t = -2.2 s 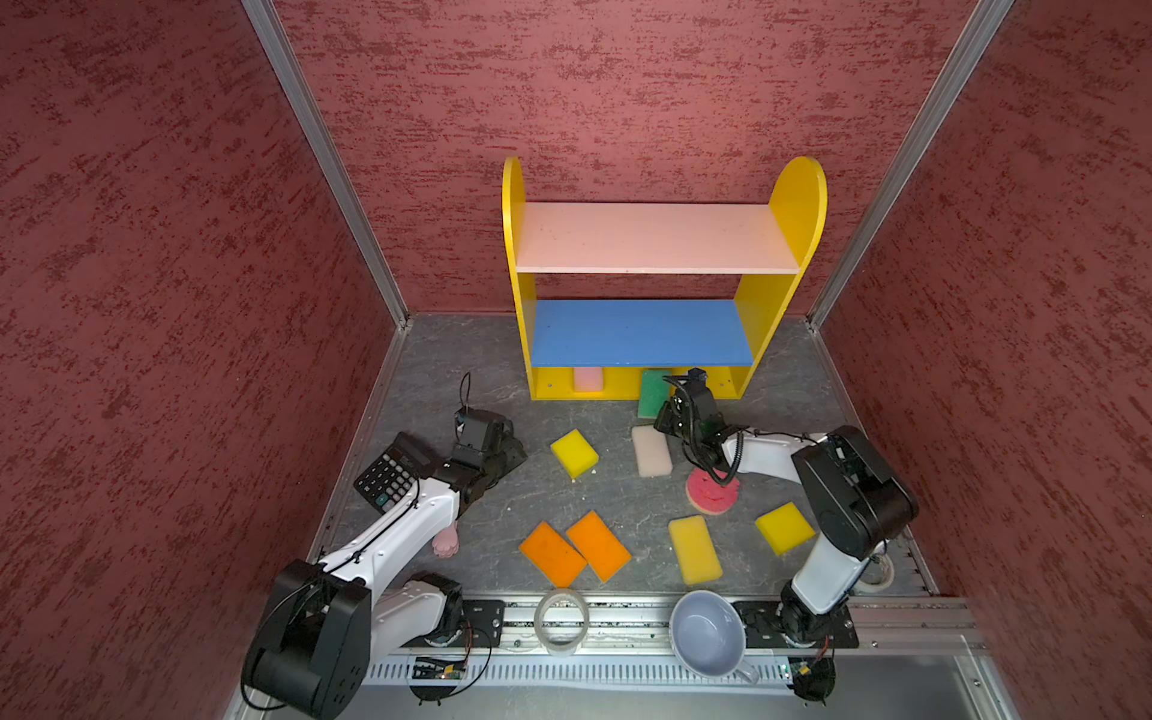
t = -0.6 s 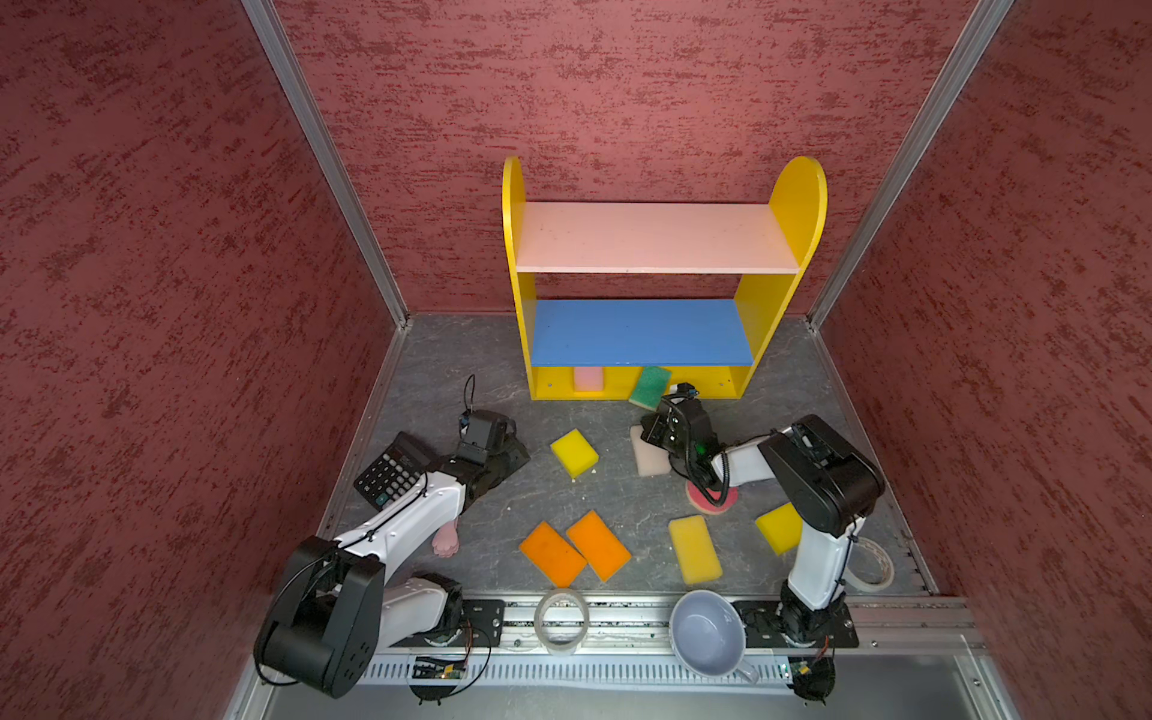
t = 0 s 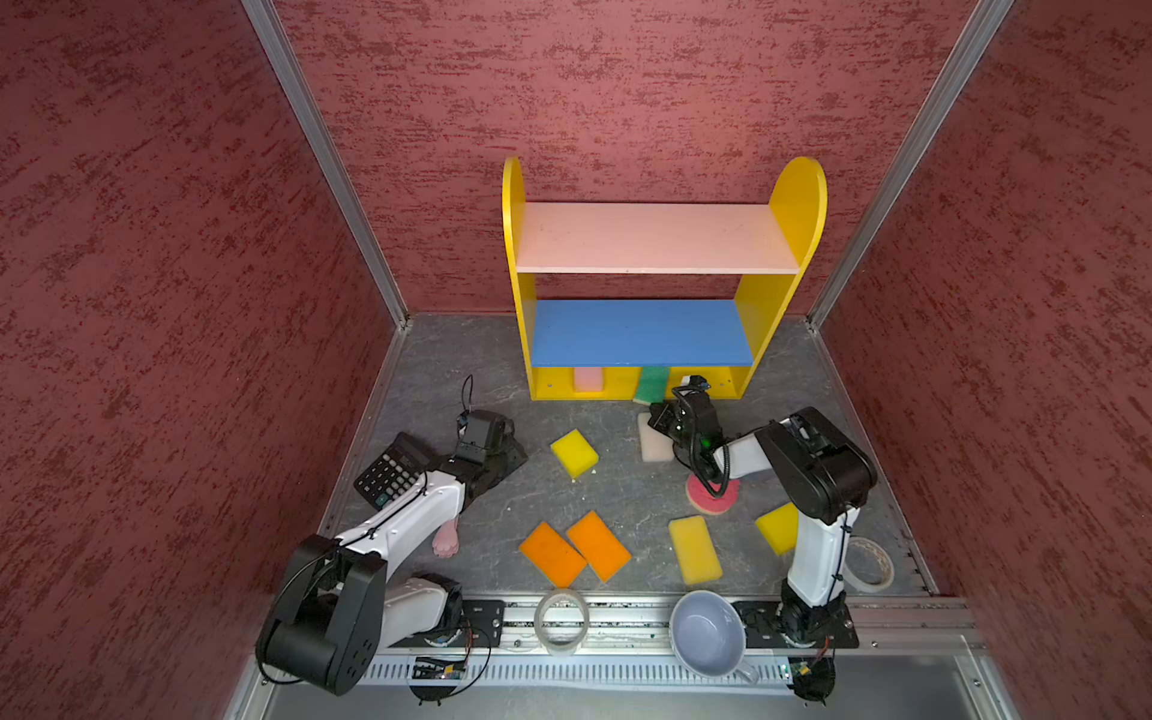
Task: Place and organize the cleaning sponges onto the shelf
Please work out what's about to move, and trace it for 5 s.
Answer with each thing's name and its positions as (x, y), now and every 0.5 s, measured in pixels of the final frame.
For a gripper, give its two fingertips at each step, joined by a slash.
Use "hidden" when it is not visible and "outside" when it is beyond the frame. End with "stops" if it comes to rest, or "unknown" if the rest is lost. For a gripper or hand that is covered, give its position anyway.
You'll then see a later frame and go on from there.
beige sponge: (655, 437) (661, 428) (666, 448) (670, 459) stops
robot's right gripper: (653, 405)/(653, 405) (659, 398)/(659, 398) (668, 420)/(668, 420) (670, 396)/(670, 396) (672, 403)/(672, 403) (668, 399)/(668, 399) (670, 396)/(670, 396) (676, 394)/(682, 400) (668, 385)/(675, 391) (667, 385)/(667, 386) (664, 384)/(664, 384)

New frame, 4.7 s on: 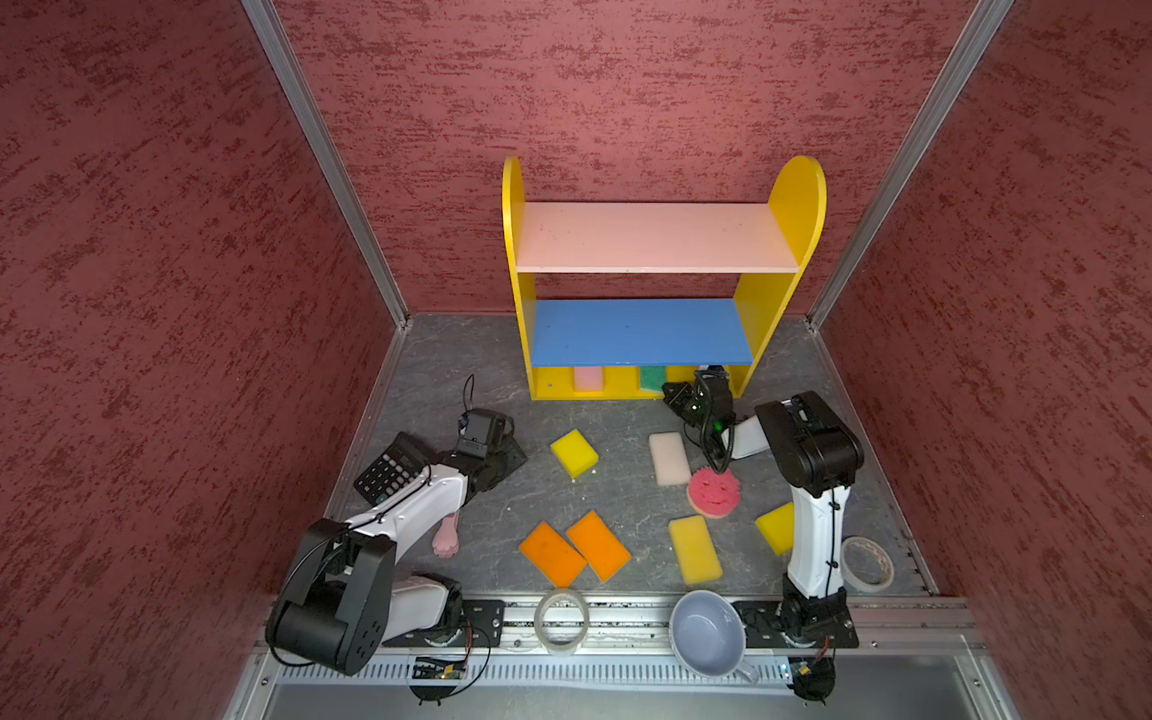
robot's right gripper: (666, 385)/(666, 385) (661, 384)/(661, 384) (650, 385)/(650, 385) (649, 383)/(653, 386) (653, 383)/(658, 388) (659, 390)/(664, 395) (659, 398)/(659, 398) (657, 409)/(657, 409) (652, 414)/(652, 414) stops

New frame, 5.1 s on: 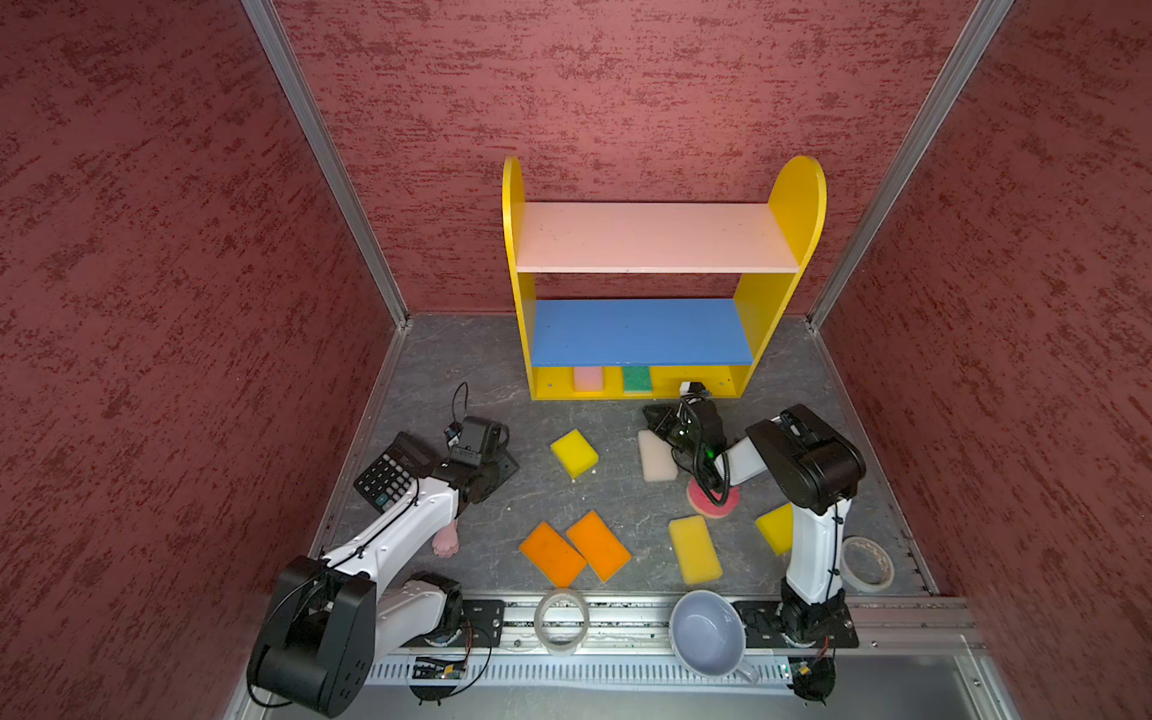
robot's left gripper: (491, 477)/(510, 460) (490, 480)/(509, 463) (490, 481)/(509, 464) (490, 481)/(509, 464) (490, 481)/(509, 464) (512, 481)/(536, 466) (551, 470)/(577, 458) (582, 477)/(613, 467) (606, 467)/(634, 458) (610, 464)/(636, 455) (558, 460)/(584, 446)
robot's right gripper: (645, 409)/(645, 409) (651, 395)/(651, 395) (650, 394)/(650, 394) (648, 391)/(648, 391) (654, 402)/(654, 402) (662, 397)/(663, 397) (671, 425)/(685, 429) (689, 481)/(709, 484) (680, 480)/(698, 484) (673, 474)/(690, 477) (623, 517)/(638, 506)

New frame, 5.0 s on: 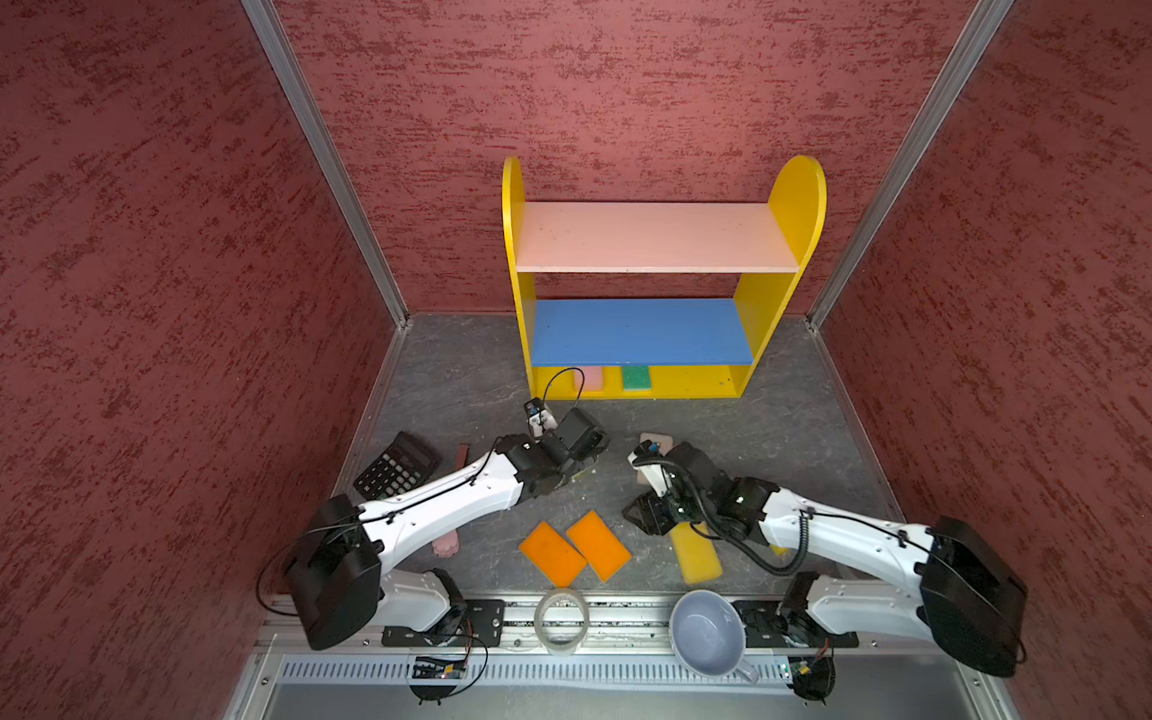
orange sponge: (598, 545) (597, 545) (597, 543) (603, 525) (615, 496) (629, 474) (650, 457) (672, 438) (685, 423) (697, 413) (696, 402)
robot's left gripper: (558, 460)/(584, 446) (533, 458)/(559, 442) (527, 461)/(553, 444) (521, 460)/(547, 443) (521, 459)/(548, 441) (520, 458)/(546, 441) (518, 457)/(545, 440) (515, 457)/(542, 440) (509, 463)/(536, 447) (500, 471)/(527, 454) (504, 476)/(532, 459)
robot's right gripper: (623, 517)/(638, 506) (604, 557)/(617, 542) (605, 548)/(613, 539) (618, 528)/(619, 527) (626, 501)/(627, 501) (641, 478)/(641, 478) (663, 469)/(663, 469) (685, 450)/(685, 450) (695, 432)/(695, 432) (707, 426)/(707, 426) (703, 409)/(703, 409)

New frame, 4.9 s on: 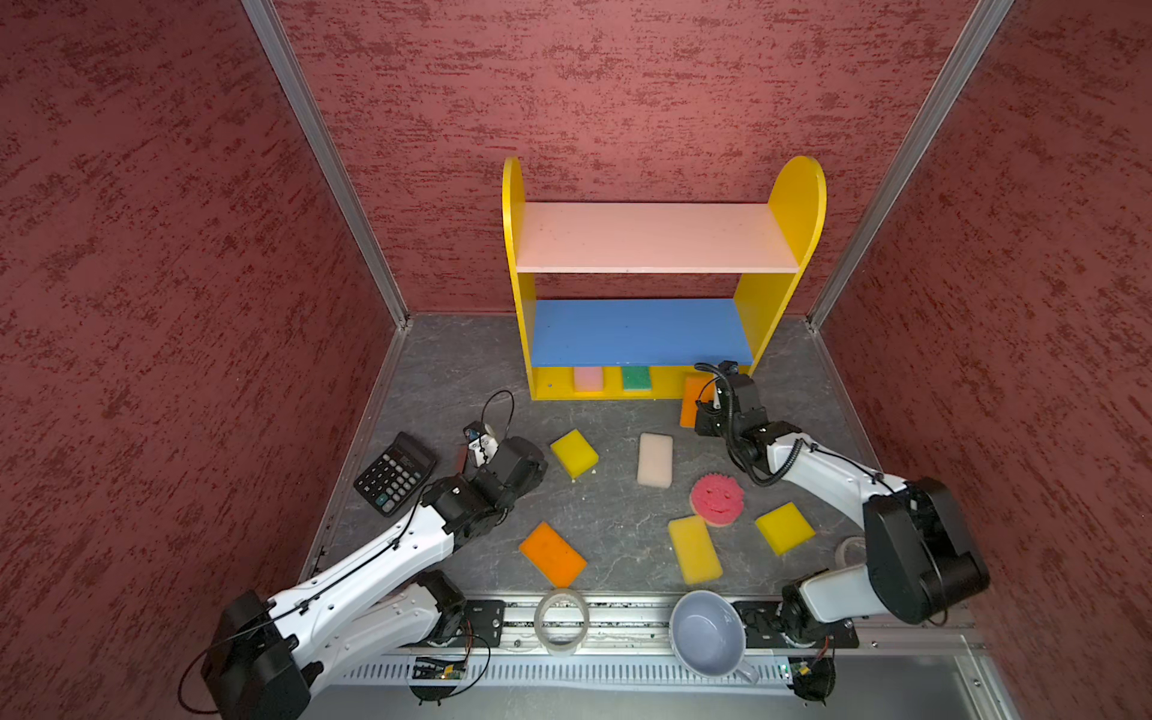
orange sponge: (697, 403) (691, 398) (693, 401) (693, 401) (693, 401) (692, 398) (689, 387) (690, 382) stops
robot's right gripper: (706, 409)/(706, 409) (699, 402)/(704, 402) (703, 400)/(718, 402) (697, 432)/(697, 432) (692, 439)/(692, 439) (695, 423)/(695, 423) (696, 412)/(696, 412) (692, 406)/(692, 406) (697, 401)/(697, 401) stops

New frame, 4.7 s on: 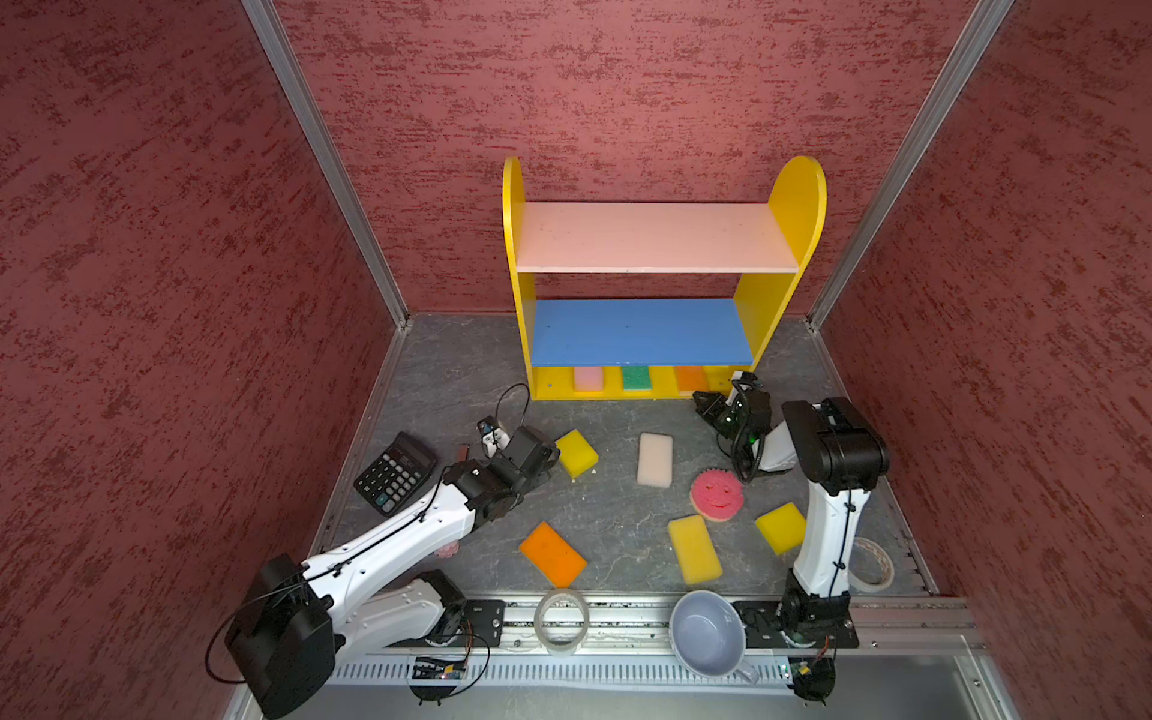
large yellow rectangular sponge: (695, 549) (695, 549) (695, 549) (695, 549) (695, 549) (695, 549) (695, 549) (699, 546) (699, 530) (679, 482) (640, 459)
robot's left gripper: (512, 475)/(539, 459) (512, 475)/(540, 460) (517, 471)/(544, 456) (538, 468)/(570, 455) (568, 458)/(599, 448) (616, 474)/(648, 470) (648, 500)/(680, 503) (659, 519)/(691, 526) (677, 514)/(682, 514) (659, 464)/(664, 464) (620, 422)/(626, 422)
robot's right gripper: (697, 393)/(697, 393) (695, 392)/(695, 392) (699, 414)/(700, 415) (694, 410)/(706, 416) (688, 432)/(703, 434) (687, 446)/(702, 449) (711, 436)/(729, 443) (715, 439)/(733, 446) stops

